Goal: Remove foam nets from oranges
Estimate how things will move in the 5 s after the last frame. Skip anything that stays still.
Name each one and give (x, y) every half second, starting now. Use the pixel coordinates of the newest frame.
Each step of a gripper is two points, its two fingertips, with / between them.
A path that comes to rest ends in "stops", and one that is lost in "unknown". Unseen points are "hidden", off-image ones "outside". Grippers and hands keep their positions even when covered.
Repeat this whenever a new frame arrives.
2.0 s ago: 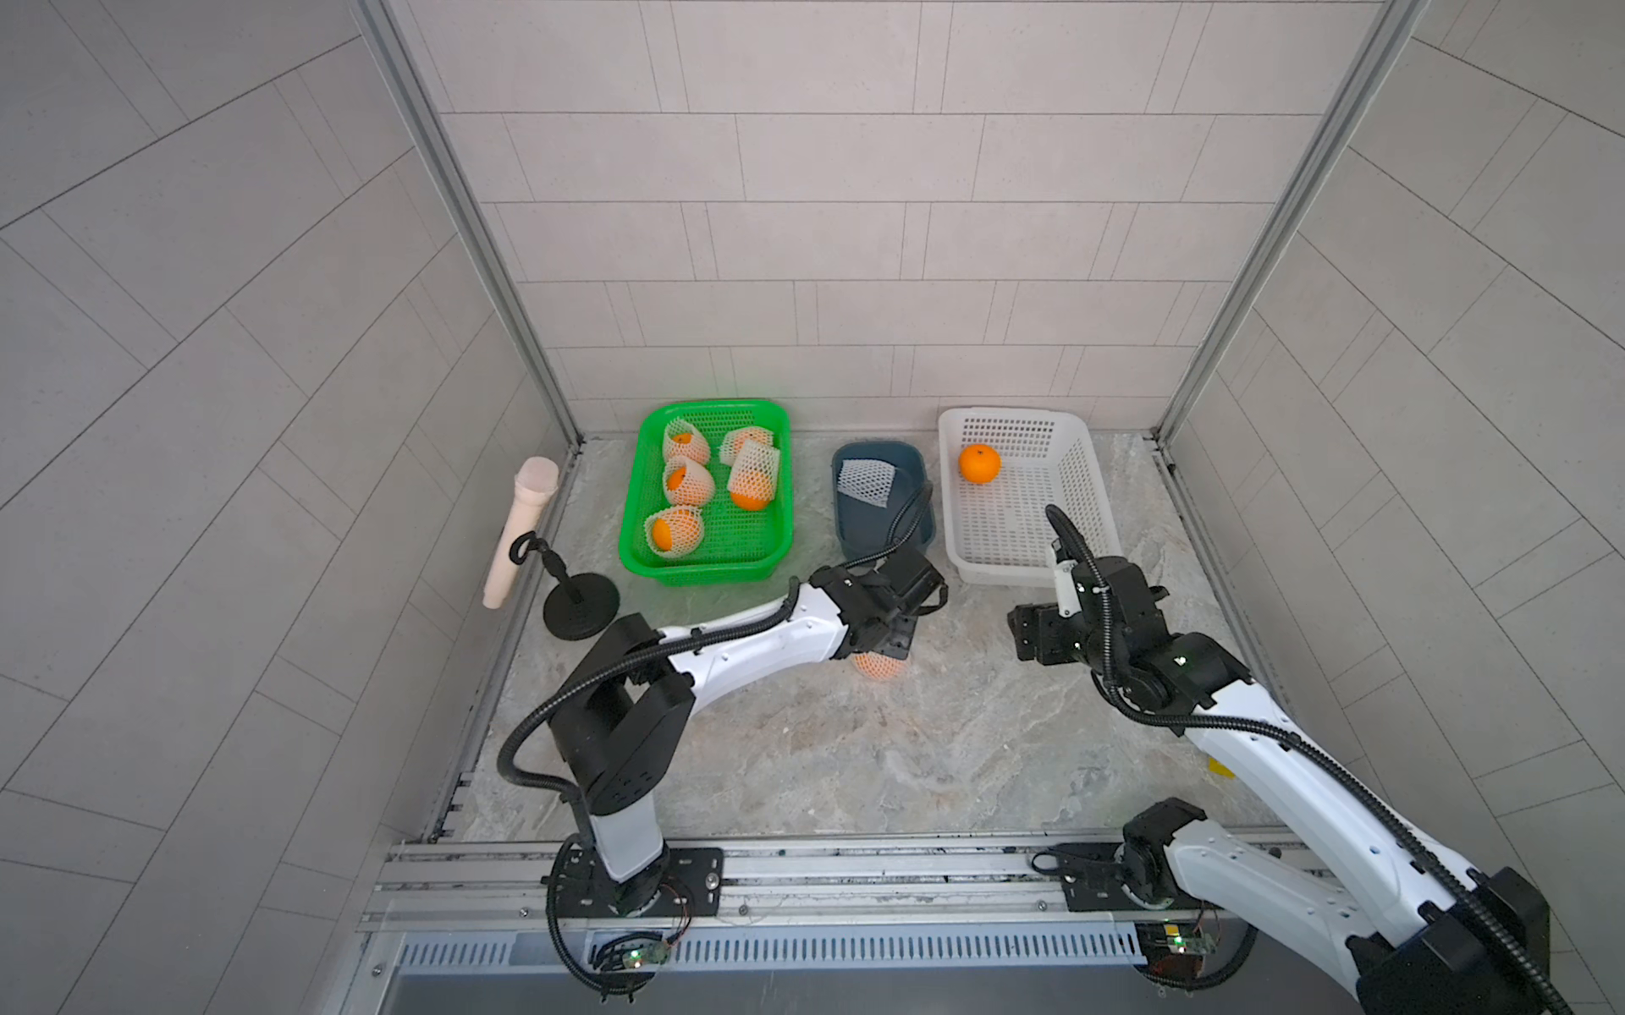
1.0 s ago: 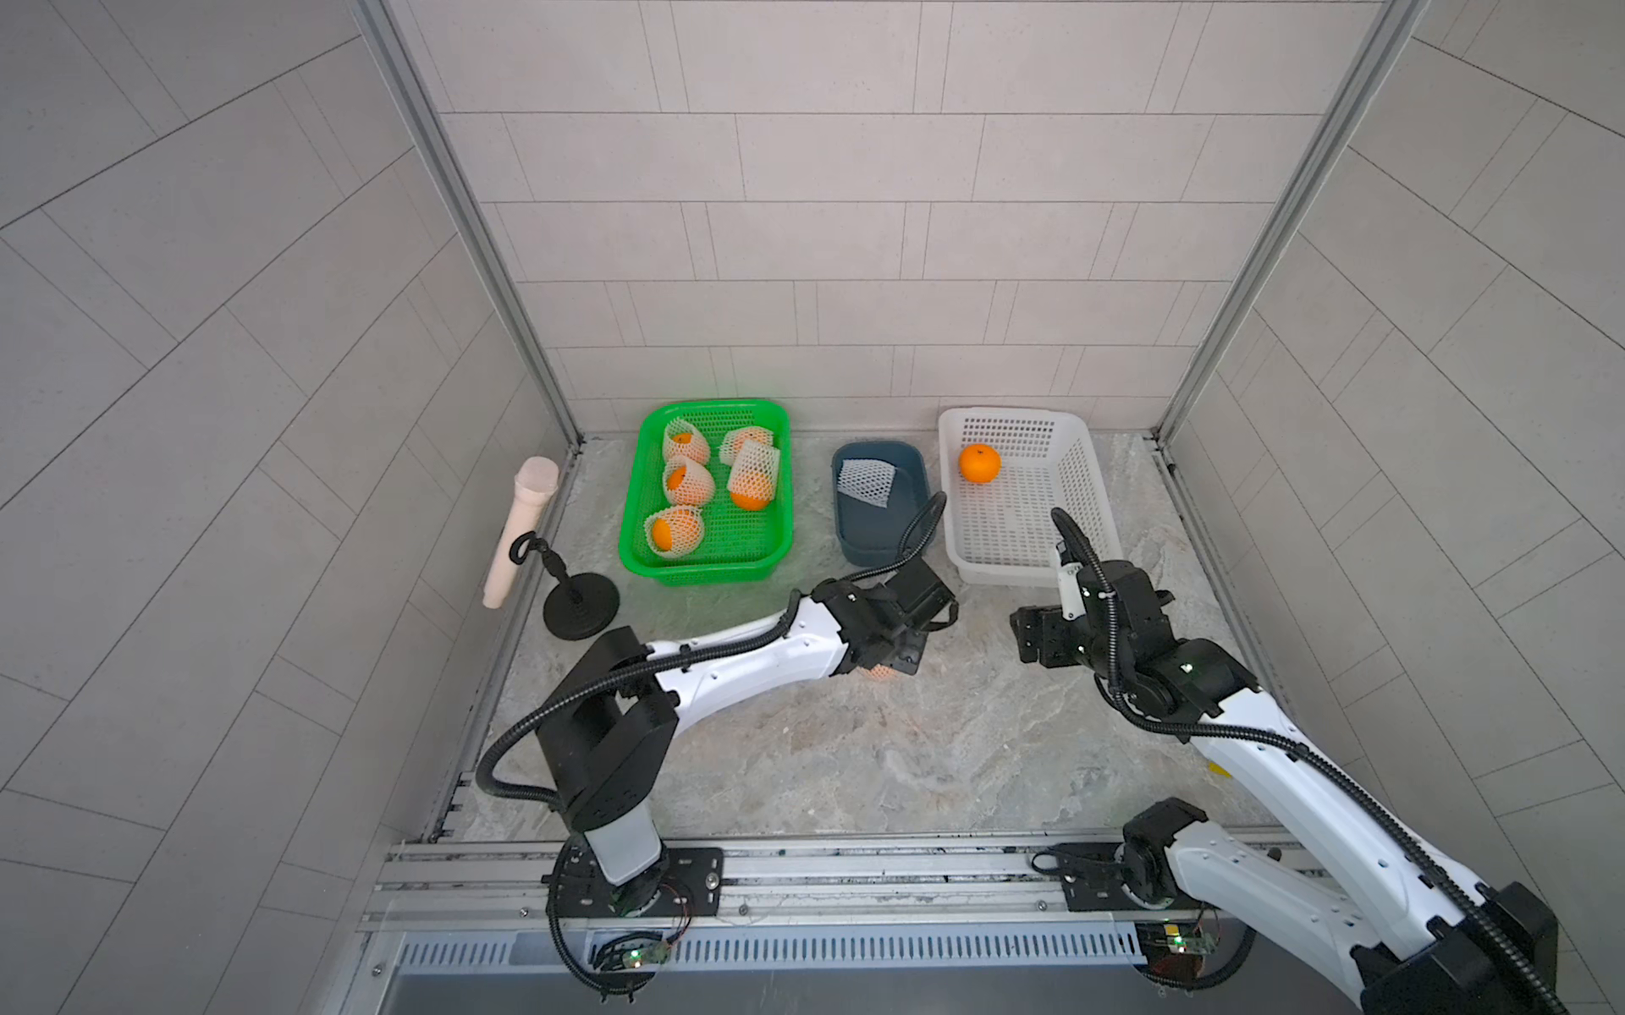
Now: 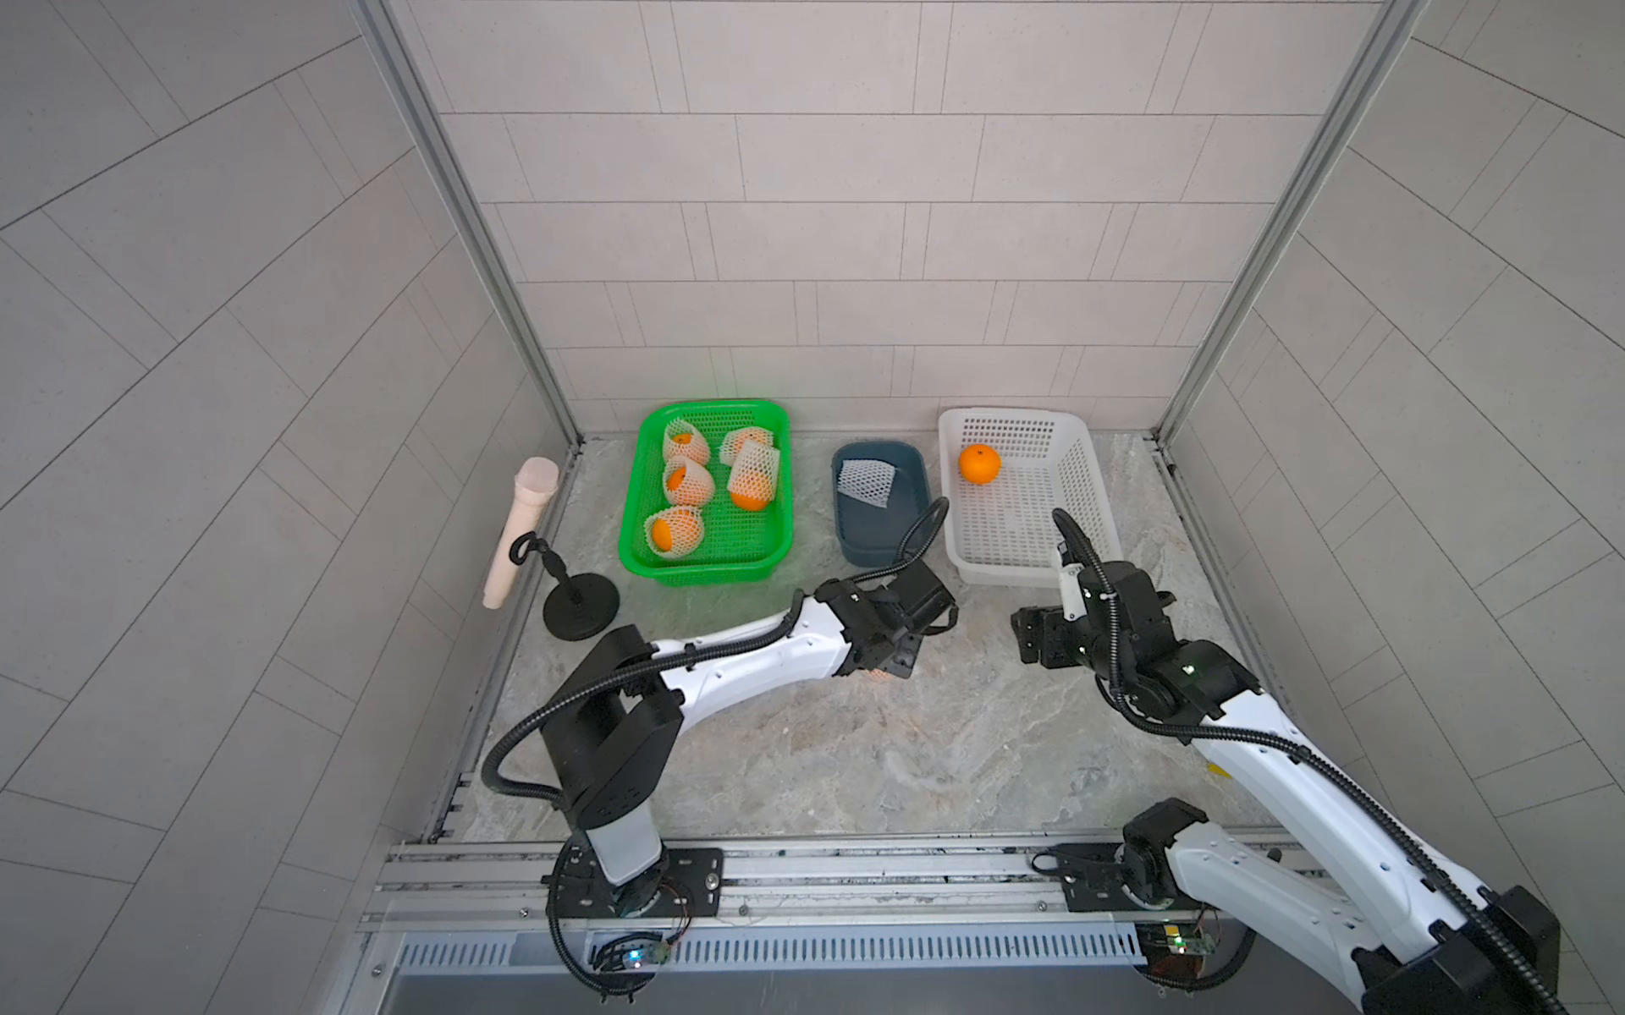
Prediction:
orange: (878, 660) (878, 661) (880, 665) (878, 662) (872, 649) (870, 645) (867, 642) (865, 642) (876, 636) (938, 619) (997, 619)
white foam net: (881, 657) (880, 658) (878, 661) (878, 662) hidden hidden hidden hidden hidden hidden (882, 507)
left gripper: (886, 657)/(899, 665) (889, 659)/(899, 664) (889, 653)/(899, 658) (887, 642)/(897, 647) (878, 628)/(889, 633) (850, 619)/(860, 624) (804, 617)/(815, 622) (785, 608)/(795, 613) (798, 582)/(808, 587) (842, 535)/(852, 540) (869, 501)/(879, 506)
right gripper: (1011, 617)/(1021, 660) (1012, 618)/(1022, 661) (1010, 621)/(1021, 663) (995, 630)/(1010, 671) (964, 648)/(983, 688) (917, 657)/(936, 698) (868, 650)/(890, 684) (845, 647)/(874, 664) (859, 642)/(889, 654) (922, 628)/(953, 636) (982, 629)/(1015, 633)

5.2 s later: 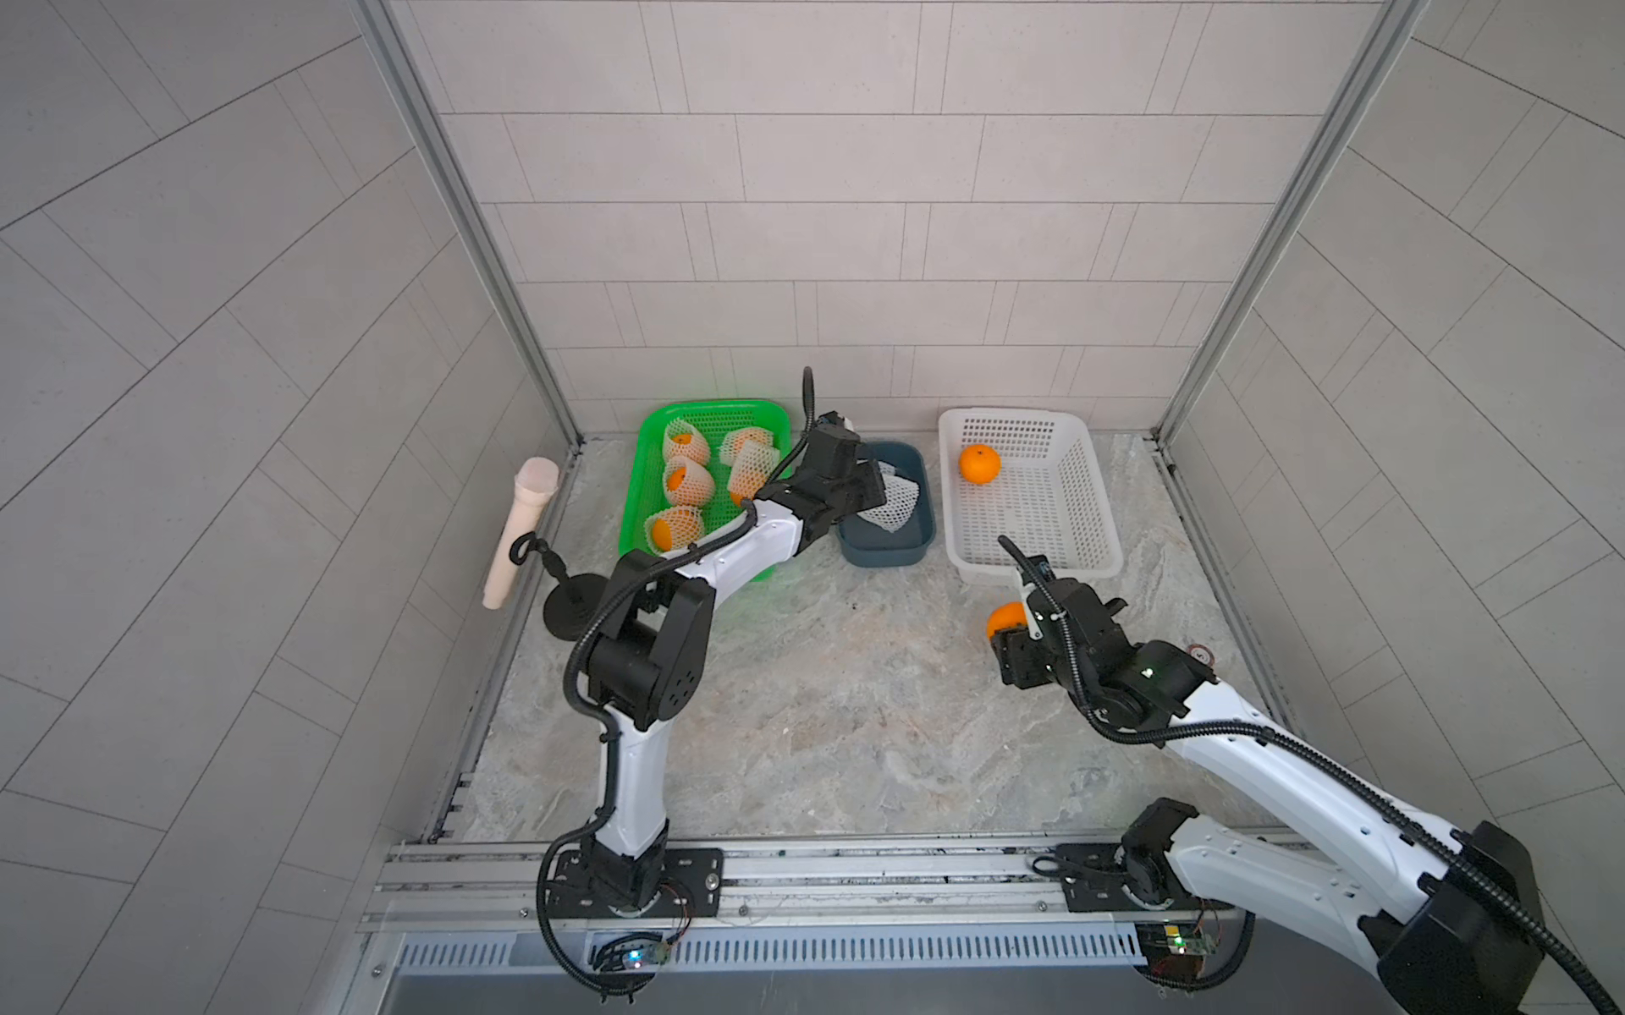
orange: (1008, 624) (1006, 624) (1003, 624) (1003, 624) (1013, 624) (1014, 623) (1016, 622) (1026, 614) (1046, 551) (1040, 509) (1033, 467)
left gripper: (871, 492)/(881, 497) (861, 500)/(871, 505) (871, 502)/(881, 507) (894, 492)/(914, 500) (876, 513)/(896, 520) (868, 514)/(888, 522) (861, 515)/(881, 523) (868, 500)/(894, 507) (863, 510)/(891, 518) (848, 579)/(876, 586) (833, 647)/(861, 655)
right gripper: (993, 634)/(1026, 637) (990, 634)/(1023, 637) (988, 634)/(1021, 637) (988, 634)/(1021, 637) (995, 634)/(1028, 637) (997, 633)/(1030, 636) (998, 632)/(1031, 634) (1011, 624)/(1044, 627) (1031, 561)/(1064, 561) (1022, 510)/(1051, 520) (1013, 459)/(1039, 480)

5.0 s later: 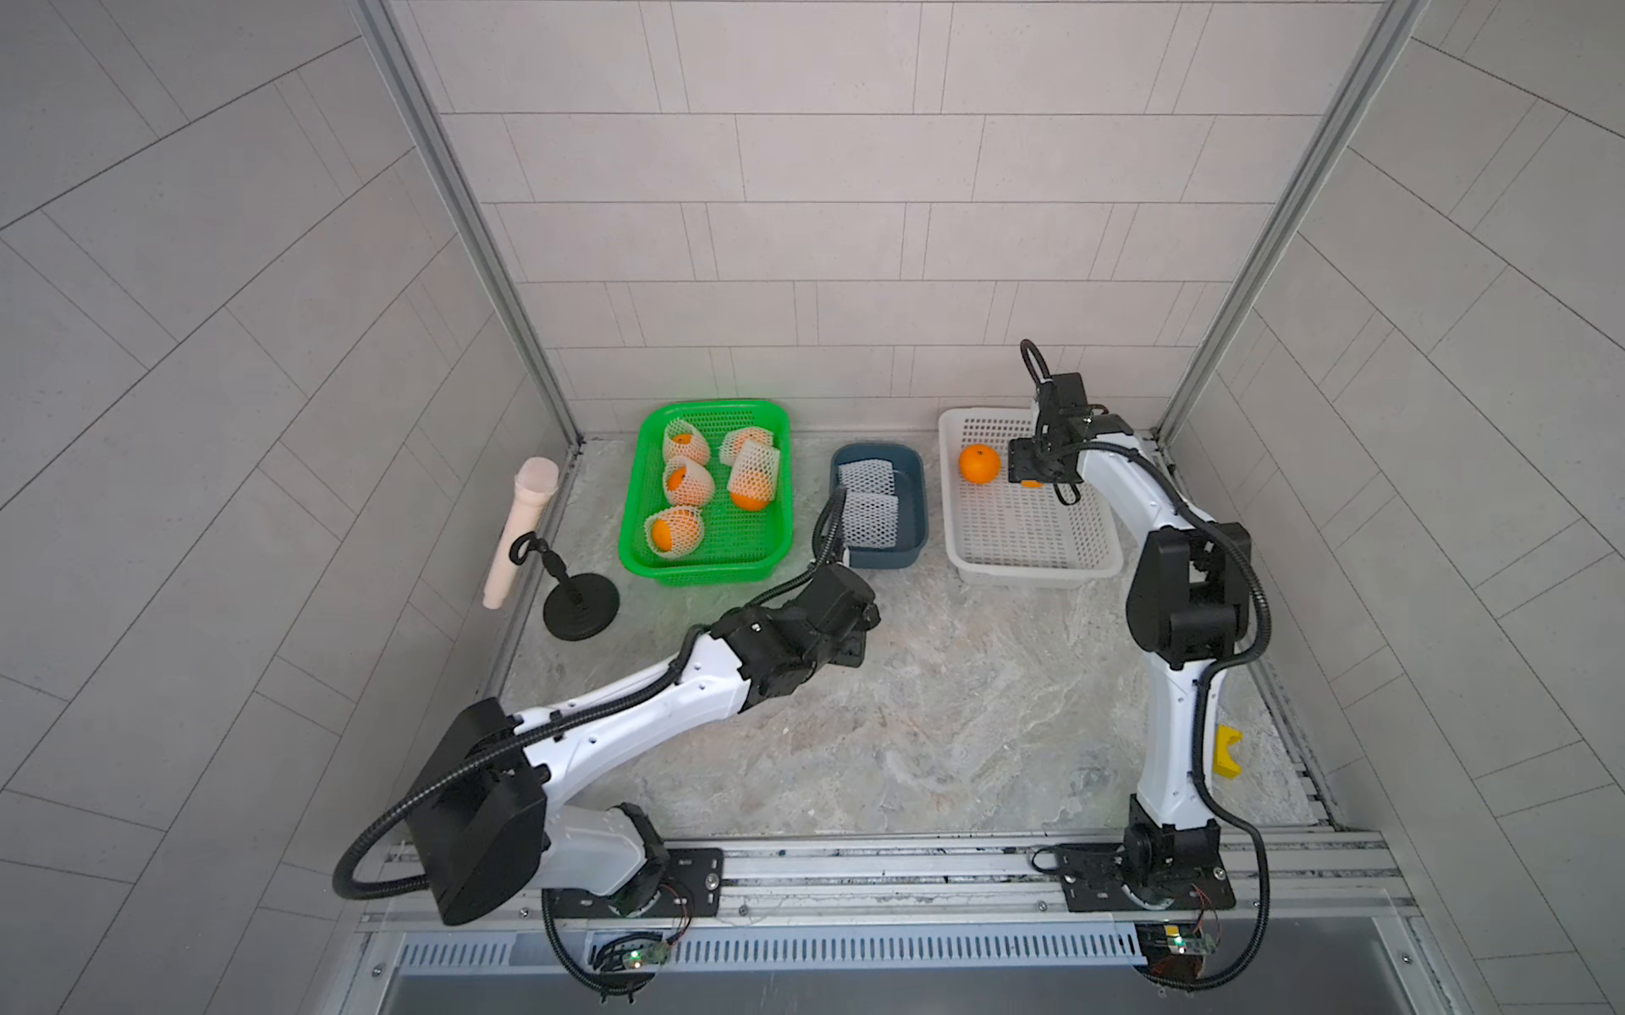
left gripper: (833, 647)/(861, 655) (826, 649)/(854, 657) (819, 652)/(847, 659) (819, 654)/(847, 661) (818, 656)/(846, 663) (816, 655)/(844, 663) (817, 651)/(845, 658) (814, 646)/(841, 653) (782, 596)/(812, 601) (743, 556)/(773, 560) (709, 527)/(740, 529)
right gripper: (1013, 459)/(1039, 480) (1010, 456)/(1034, 477) (1006, 452)/(1029, 475) (1004, 450)/(1027, 475) (1004, 445)/(1022, 471) (1013, 443)/(1019, 473) (1030, 452)/(1029, 487) (1025, 483)/(1027, 520) (1005, 547)/(1016, 585) (1003, 571)/(1017, 610) (1006, 581)/(1021, 622)

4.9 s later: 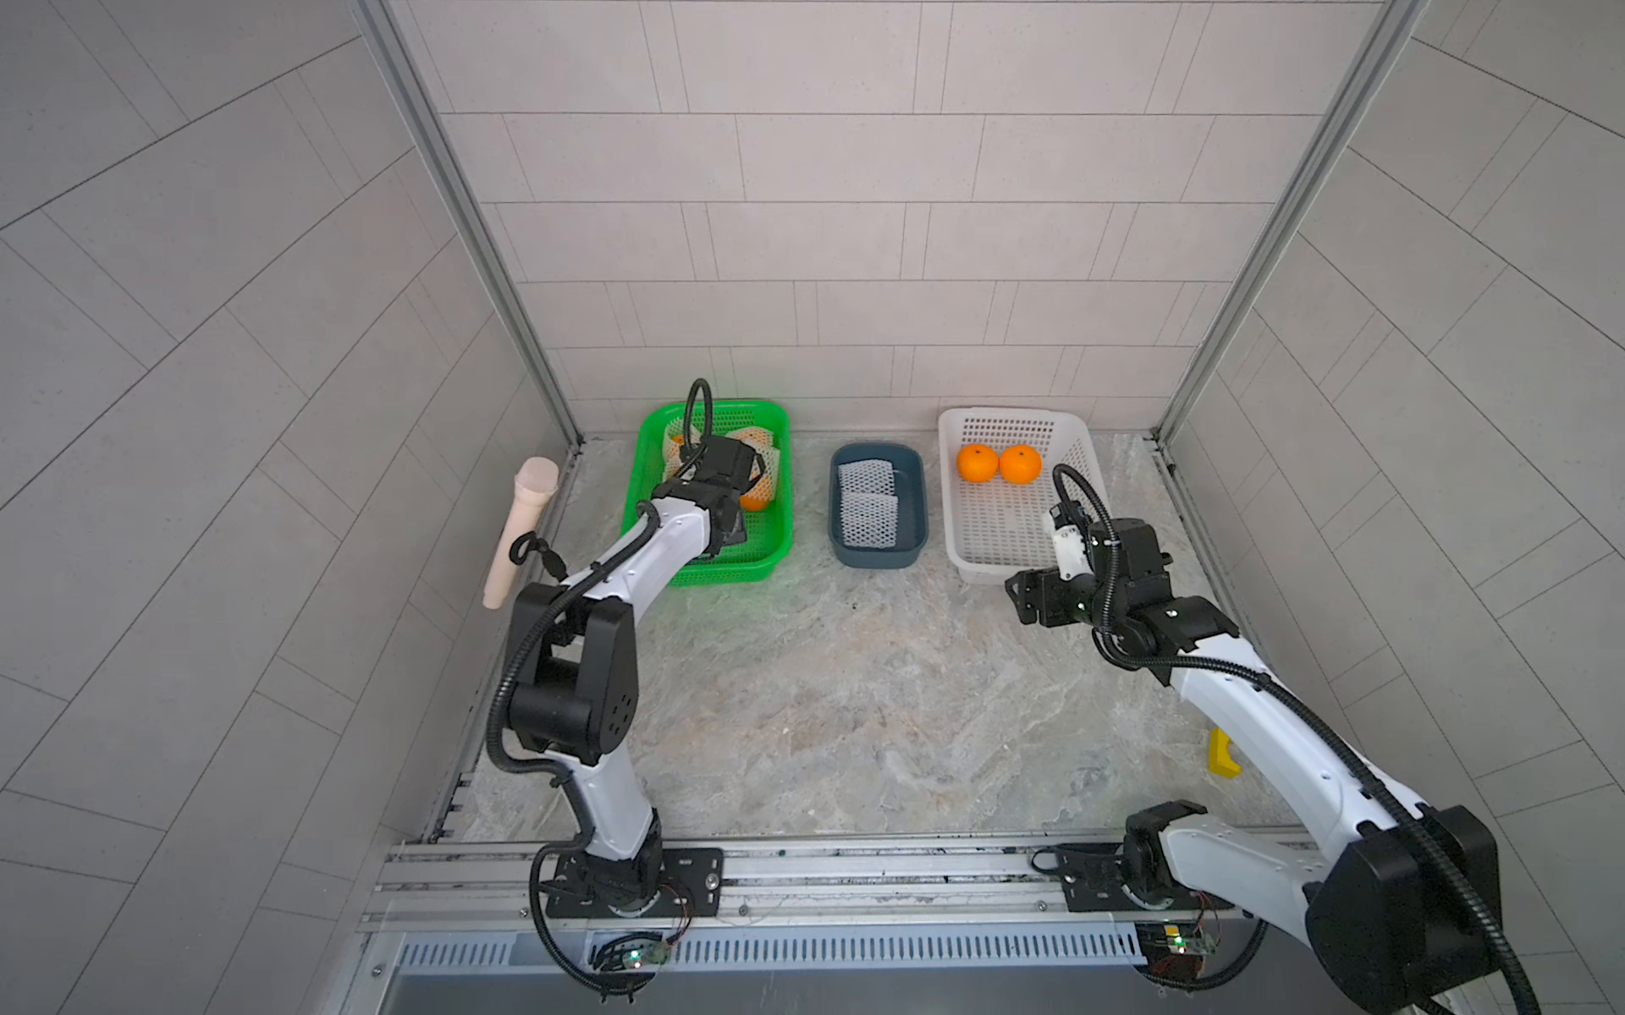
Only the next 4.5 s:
left gripper: (711, 528)/(741, 530) (703, 523)/(736, 525) (696, 525)/(731, 528) (688, 523)/(721, 525) (688, 525)/(714, 528) (692, 524)/(716, 527) (696, 523)/(719, 526) (709, 523)/(732, 525) (735, 523)/(758, 525) (762, 523)/(785, 525)

